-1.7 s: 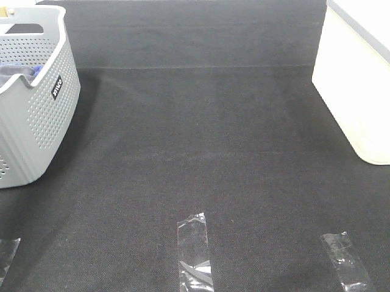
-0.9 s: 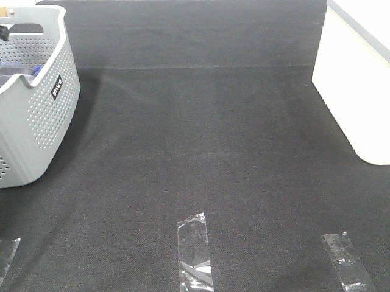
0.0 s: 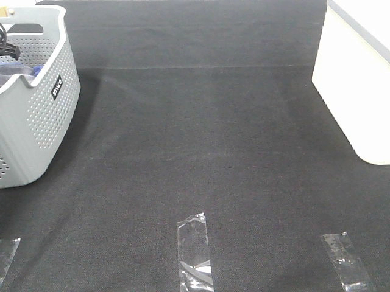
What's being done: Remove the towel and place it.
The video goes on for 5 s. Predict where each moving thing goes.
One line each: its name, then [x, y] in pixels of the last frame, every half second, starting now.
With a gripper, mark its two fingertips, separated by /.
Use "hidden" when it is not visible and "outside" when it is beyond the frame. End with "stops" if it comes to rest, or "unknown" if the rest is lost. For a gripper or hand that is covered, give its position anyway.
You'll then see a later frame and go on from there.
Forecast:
grey-purple towel: [10, 75] [10, 75] [9, 68] [9, 59] [12, 44] [59, 43] [106, 42] [154, 43] [178, 52] stops
right gripper: outside outside outside outside outside outside outside [303, 87]/[304, 101] [278, 73]/[278, 89] [243, 122]/[248, 137] [246, 121]/[246, 131]

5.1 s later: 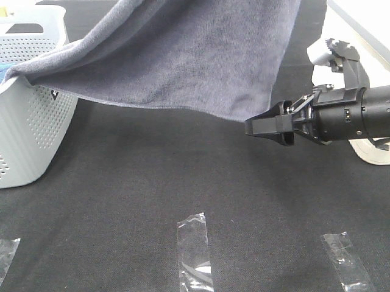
grey-purple towel: [180, 52] [186, 57] [184, 57] [194, 53] [197, 47] [194, 40] [192, 33] [207, 51] [212, 68] [232, 90] [214, 124]
left gripper: outside outside outside outside outside outside outside outside [111, 29]/[117, 29] [121, 81]/[128, 82] [79, 126]/[88, 127]
right gripper: [247, 120]/[246, 131] [240, 111]/[234, 119] [241, 104]/[239, 111] [281, 60]/[283, 67] outside outside outside outside [303, 32]/[309, 34] [314, 63]/[320, 64] [332, 132]/[339, 134]

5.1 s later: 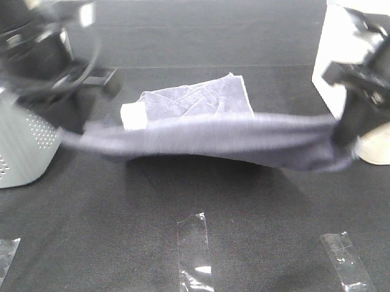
grey-purple towel: [210, 129] [194, 193] [199, 209] [201, 213] stops
left gripper: [72, 131]/[80, 133] [35, 263]/[46, 264] outside outside outside outside [68, 183]/[106, 188] [73, 123]/[112, 125] [113, 113]/[150, 115] [126, 116]/[159, 117] [123, 117]/[154, 113]
right gripper: [335, 142]/[342, 145] [372, 223]/[378, 229] outside outside outside outside [347, 105]/[358, 114] [299, 64]/[331, 67] [243, 62]/[264, 61] [231, 81]/[249, 80] [228, 98]/[244, 96]

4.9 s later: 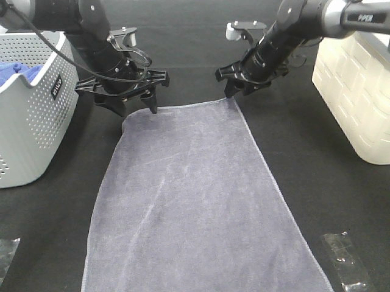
grey-purple towel: [199, 213] [199, 213] [199, 212] [199, 212] [208, 208] [217, 205] [224, 202] [224, 202] [224, 202] [221, 194] [220, 183]
left gripper: [123, 117]/[154, 113] [124, 117]/[155, 114] [124, 117]/[155, 114] [124, 117]/[155, 114] [127, 110]/[158, 107] [130, 103]/[161, 99] [134, 100]/[164, 97] [143, 110]/[165, 108] [153, 119]/[165, 119] [155, 96]/[159, 95] [156, 68]/[160, 66]
right gripper: [228, 97]/[245, 94] [228, 102]/[240, 100] [232, 105]/[236, 105] [236, 106]/[240, 105] [255, 93]/[259, 92] [276, 79]/[279, 79] [291, 70]/[295, 70] [292, 70]/[296, 70] [293, 71]/[297, 71] [294, 63]/[297, 62] [287, 41]/[291, 40]

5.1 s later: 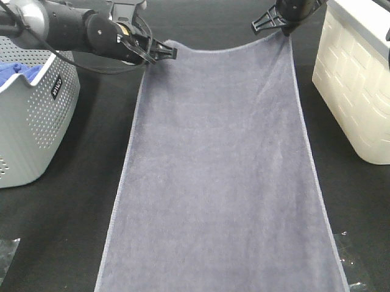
grey-purple towel: [219, 180] [217, 171] [217, 182] [217, 189] stops
left gripper: [157, 61]/[161, 59] [150, 44]/[154, 41] [152, 59]/[156, 57] [152, 74]/[155, 69] [149, 66]/[148, 47] [145, 57]/[144, 34] [150, 54]/[149, 32] outside outside outside outside
right gripper: [285, 35]/[289, 34] [283, 20]/[287, 19] [271, 51]/[275, 52] [266, 65]/[270, 68] [256, 57]/[259, 68] [256, 50]/[259, 64] [258, 43]/[261, 58] outside outside outside outside

